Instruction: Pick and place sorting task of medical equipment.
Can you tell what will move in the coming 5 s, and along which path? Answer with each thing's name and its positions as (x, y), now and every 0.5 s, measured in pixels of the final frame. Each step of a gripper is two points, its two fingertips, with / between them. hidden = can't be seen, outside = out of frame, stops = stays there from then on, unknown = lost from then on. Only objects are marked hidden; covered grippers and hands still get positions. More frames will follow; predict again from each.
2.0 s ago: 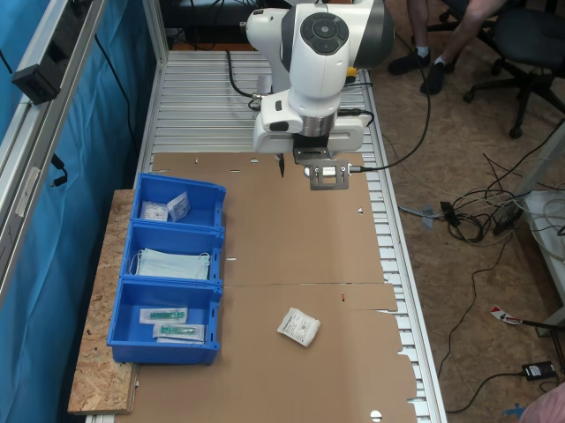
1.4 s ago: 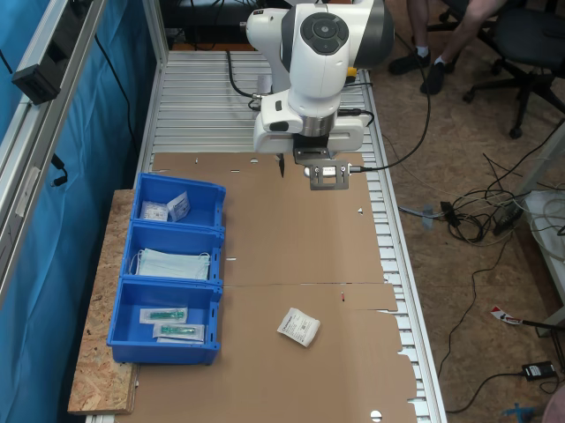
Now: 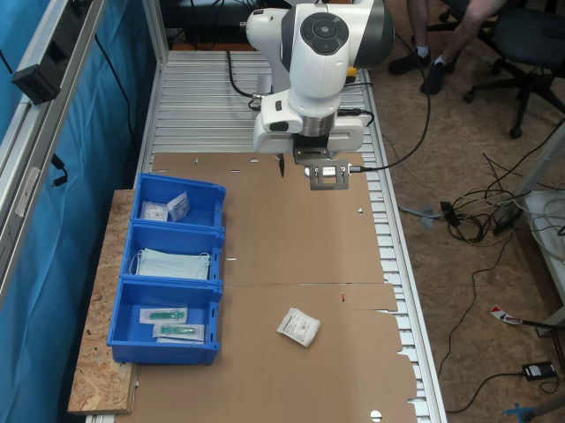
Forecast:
gripper: (282, 174)/(321, 173) (279, 181)/(317, 180) (273, 209)/(311, 209) (275, 243)/(311, 242) (291, 254)/(327, 254) (302, 264)/(339, 265) (301, 281)/(337, 284) (299, 294)/(332, 298) (298, 301)/(332, 306) (301, 308)/(334, 314) (303, 322)/(336, 327)

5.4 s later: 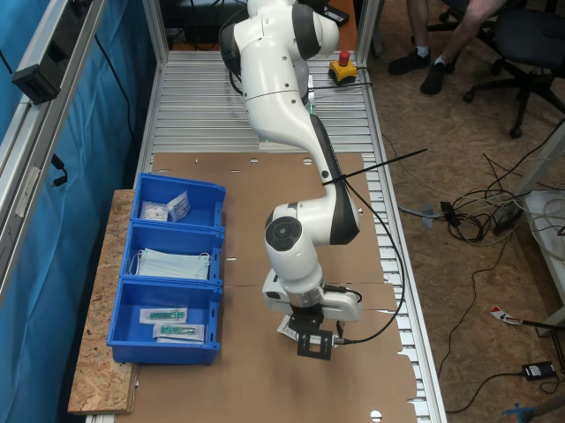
gripper: (306, 331)/(340, 336) (309, 337)/(344, 342) (303, 339)/(338, 343) (296, 337)/(331, 341) (296, 330)/(331, 334) (292, 324)/(325, 328) (282, 322)/(315, 327) stops

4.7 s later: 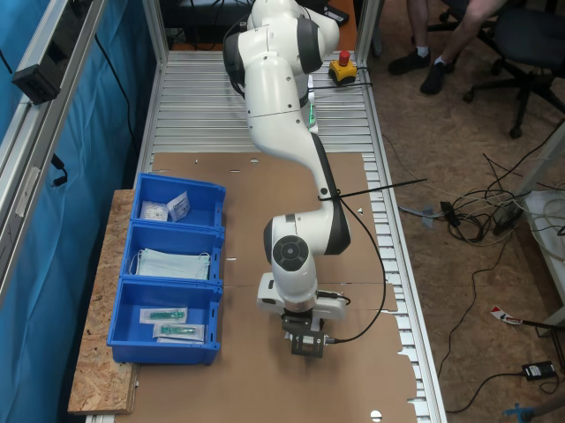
gripper: (288, 323)/(320, 328) (286, 323)/(318, 328) (286, 323)/(318, 328) (286, 323)/(318, 328) (291, 324)/(312, 327) (298, 325)/(302, 326) (278, 303)/(283, 304) (248, 254)/(253, 255) (214, 212)/(218, 214) (198, 197)/(202, 200) (196, 195)/(199, 198)

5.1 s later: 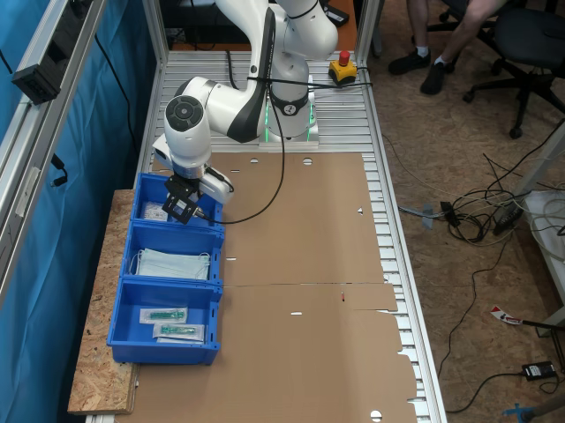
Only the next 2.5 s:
gripper: (195, 195)/(199, 198) (196, 195)/(200, 198) (197, 195)/(200, 198) (194, 194)/(203, 200) (187, 189)/(211, 205) (190, 197)/(217, 213)

